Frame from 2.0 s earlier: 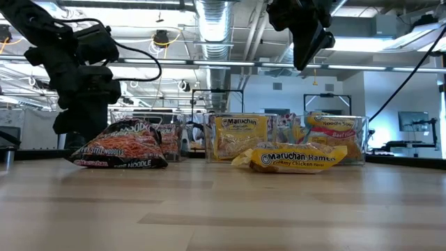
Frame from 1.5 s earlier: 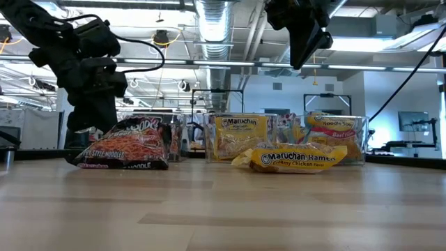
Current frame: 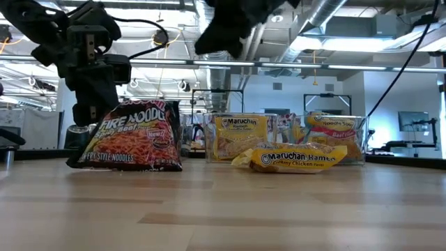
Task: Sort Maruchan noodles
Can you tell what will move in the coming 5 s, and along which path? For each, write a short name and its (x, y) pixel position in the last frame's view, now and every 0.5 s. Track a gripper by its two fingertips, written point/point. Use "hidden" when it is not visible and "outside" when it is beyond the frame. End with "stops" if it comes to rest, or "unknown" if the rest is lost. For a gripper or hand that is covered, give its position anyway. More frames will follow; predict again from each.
black and red Fire Noodle packet: (132, 137) (137, 138) (137, 138) (137, 138) (138, 138) (140, 137) (141, 136) (142, 136) (145, 136) (147, 135) (149, 137)
robot's left gripper: (118, 107)/(118, 107) (121, 110)/(121, 110) (122, 109)/(122, 109) (122, 109)/(122, 109) (122, 109)/(122, 109) (126, 107)/(126, 107) (129, 105)/(129, 105) (131, 104)/(131, 104) (135, 101)/(135, 101) (136, 103)/(136, 103) (138, 104)/(138, 95)
robot's right gripper: (193, 44)/(194, 50) (182, 58)/(183, 63) (173, 53)/(174, 58) (168, 65)/(171, 72) (161, 77)/(162, 85) (166, 82)/(165, 90) (176, 96)/(175, 101) (182, 102)/(180, 107) (188, 110)/(187, 113) stops

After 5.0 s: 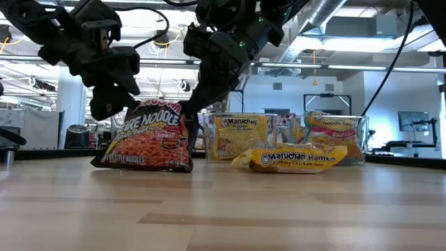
black and red Fire Noodle packet: (149, 137) (155, 124) (159, 107) (162, 91) (164, 79) (166, 80) (161, 91) (153, 105) (147, 118) (147, 123) (148, 129)
robot's left gripper: (138, 104)/(138, 95) (155, 88)/(155, 79) (171, 59)/(171, 53) (176, 35)/(176, 30) (173, 28)/(173, 23) (165, 43)/(165, 40) (164, 60)/(165, 56) (155, 73)/(155, 70) (157, 93)/(158, 92) (157, 114)/(157, 114) (158, 115)/(158, 114)
robot's right gripper: (187, 110)/(187, 110) (181, 91)/(181, 92) (175, 73)/(175, 73) (174, 58)/(174, 58) (176, 52)/(176, 52) (177, 44)/(177, 44) (168, 62)/(168, 62) (161, 75)/(161, 75) (161, 84)/(161, 84) (163, 92)/(164, 92) (171, 92)/(173, 94)

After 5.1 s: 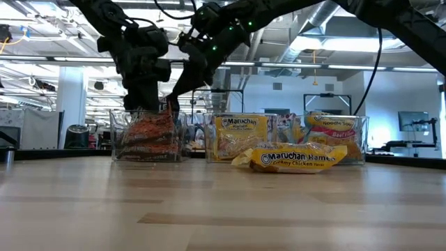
robot's left gripper: (158, 112)/(158, 111) (156, 95)/(157, 95) (157, 106)/(157, 105) (157, 111)/(157, 111) (159, 100)/(160, 100) (156, 67)/(156, 66) (150, 54)/(150, 53) (146, 57)/(147, 57) stops
robot's right gripper: (173, 91)/(176, 93) (178, 68)/(181, 71) (177, 52)/(179, 56) (178, 53)/(180, 57) (185, 50)/(187, 55) (216, 38)/(217, 45) (262, 51)/(260, 60) (326, 74)/(321, 83) (352, 79)/(351, 89) (358, 103)/(363, 112) (335, 104)/(346, 120)

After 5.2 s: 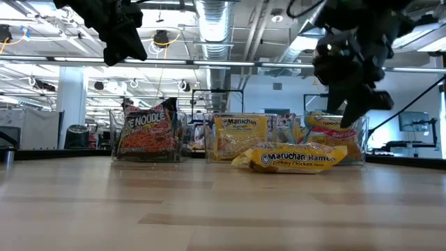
yellow creamy chicken ramen packet: (291, 158) (291, 158) (291, 158) (291, 158) (280, 157) (266, 151) (239, 116) (225, 87) (229, 73) (238, 90) (240, 118)
robot's right gripper: (328, 108)/(341, 125) (321, 133)/(339, 152) (310, 130)/(327, 150) (303, 133)/(321, 152) (288, 151)/(307, 171) (282, 155)/(283, 157) (255, 122)/(256, 123) (224, 81)/(224, 82) (236, 65)/(236, 66) (250, 78)/(250, 78) (249, 105)/(250, 105)

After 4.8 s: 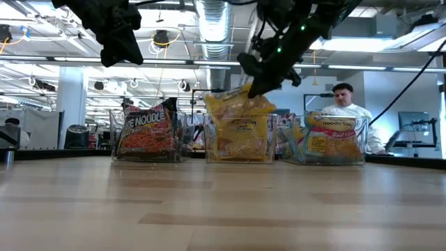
yellow creamy chicken ramen packet: (240, 110) (241, 130) (241, 133) (242, 140) (242, 144) stops
robot's right gripper: (249, 95)/(249, 95) (250, 116)/(250, 117) (250, 119)/(253, 120) (246, 125)/(252, 127) (246, 122)/(258, 126) (240, 105)/(252, 110) (228, 82)/(234, 85) (221, 104)/(225, 106) (229, 118)/(231, 119) (237, 131)/(239, 130) (241, 143)/(242, 141)

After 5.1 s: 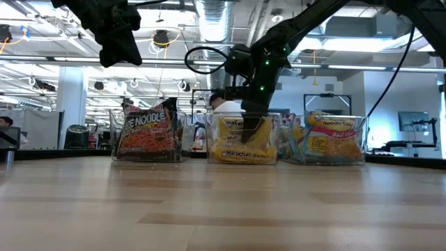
yellow creamy chicken ramen packet: (244, 148) (246, 147) (248, 137) (249, 128) (249, 128) (248, 132) (247, 141) (247, 146) stops
robot's right gripper: (242, 142)/(242, 141) (244, 141)/(244, 141) (246, 124)/(246, 124) (247, 113)/(247, 112) (244, 114)/(245, 113) (245, 117)/(247, 115) (248, 120)/(251, 119) (247, 82)/(251, 85) (268, 83)/(269, 92) (275, 114)/(277, 120) (272, 119)/(274, 123)

